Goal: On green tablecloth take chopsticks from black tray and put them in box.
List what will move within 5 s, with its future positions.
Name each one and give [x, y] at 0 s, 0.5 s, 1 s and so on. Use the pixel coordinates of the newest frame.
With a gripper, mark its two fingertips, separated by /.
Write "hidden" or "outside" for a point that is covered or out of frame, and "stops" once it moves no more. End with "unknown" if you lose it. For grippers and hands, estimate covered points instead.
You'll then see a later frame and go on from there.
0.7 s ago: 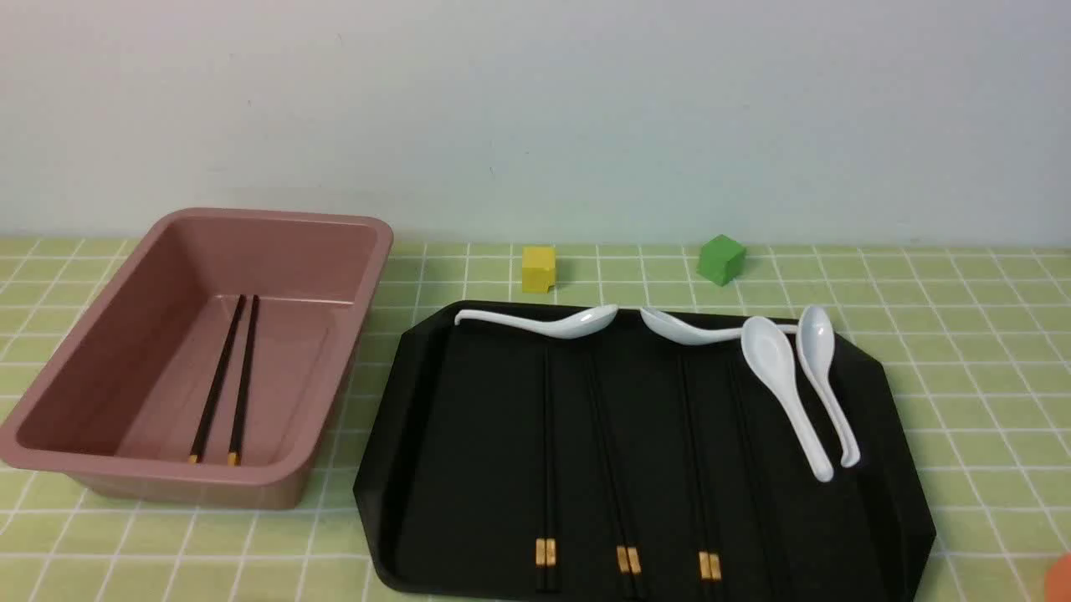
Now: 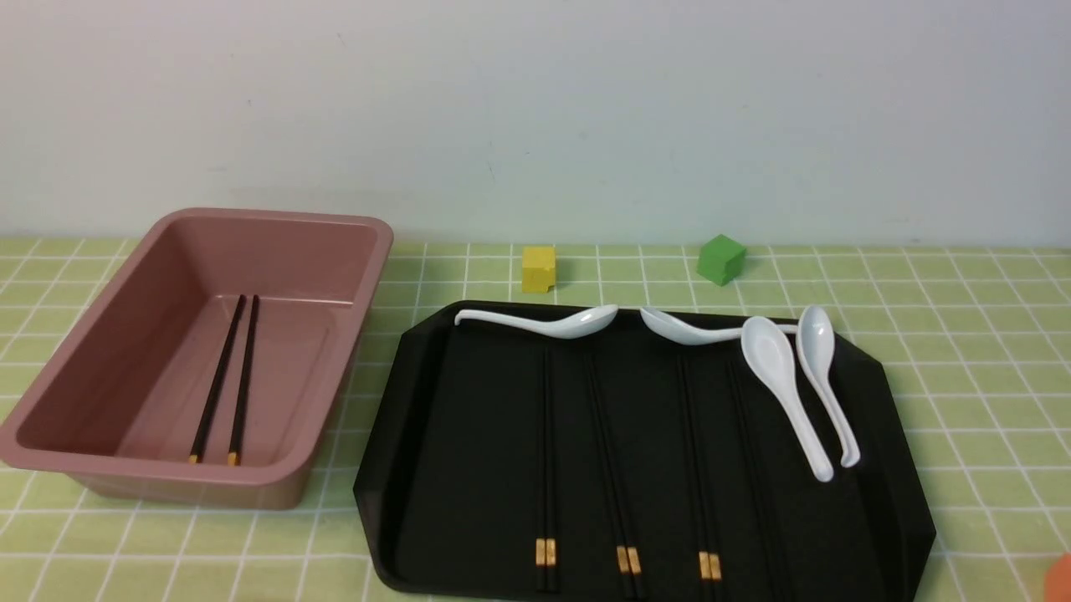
black chopstick with gold band: [542, 465] [542, 465] [542, 465] [542, 465] [542, 465] [542, 465] [542, 465] [542, 465] [472, 355] [391, 228] [309, 282]
black chopstick with gold band: [551, 465] [551, 465] [551, 465] [551, 465] [551, 465] [551, 465] [551, 465] [551, 465] [481, 356] [401, 229] [322, 281]
robot's left gripper: outside outside outside outside outside [443, 507]/[444, 506] [523, 505]/[575, 501] [524, 516]/[575, 517] [539, 525]/[556, 525] [448, 295]/[469, 295] [220, 332]/[240, 331]

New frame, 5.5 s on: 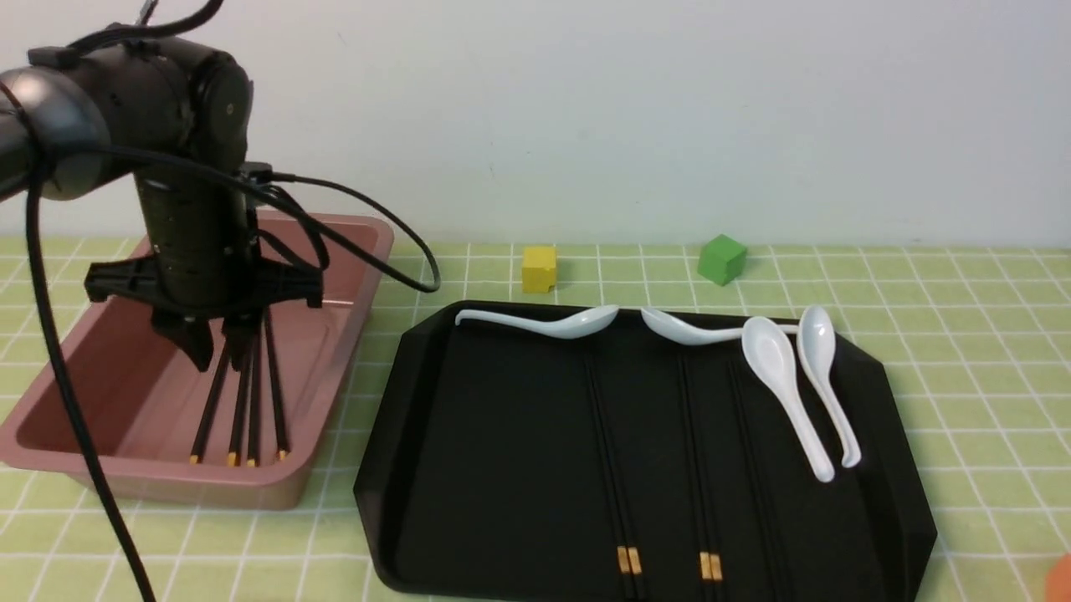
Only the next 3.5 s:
robot's left gripper: [209, 362]/[241, 362] [140, 391]/[140, 391] [91, 525]/[91, 525] [29, 488]/[29, 488] [23, 499]/[23, 499] outside outside outside

